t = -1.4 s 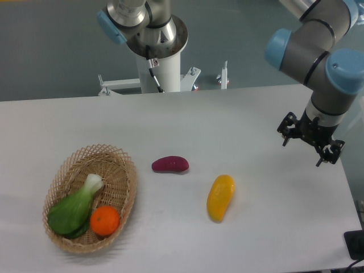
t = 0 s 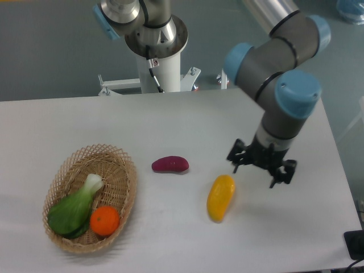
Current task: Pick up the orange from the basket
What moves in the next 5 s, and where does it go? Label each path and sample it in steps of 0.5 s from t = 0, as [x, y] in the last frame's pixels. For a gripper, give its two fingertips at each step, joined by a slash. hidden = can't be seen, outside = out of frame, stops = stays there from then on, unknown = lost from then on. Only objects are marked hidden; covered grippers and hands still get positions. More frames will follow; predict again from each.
orange: [105, 221] [105, 221] [105, 221] [105, 221] [105, 221] [105, 221] [102, 222] [93, 221] [127, 214] [174, 204] [221, 195]
gripper: [269, 186]/[235, 172] [201, 208]/[169, 193] [147, 225]/[119, 205] [121, 234]/[105, 206] [110, 231]/[100, 203] [109, 237]/[99, 209] [106, 234]/[100, 216] [92, 233]/[85, 214] [125, 231]/[112, 214] [190, 223]/[171, 210] [238, 201]/[218, 191]

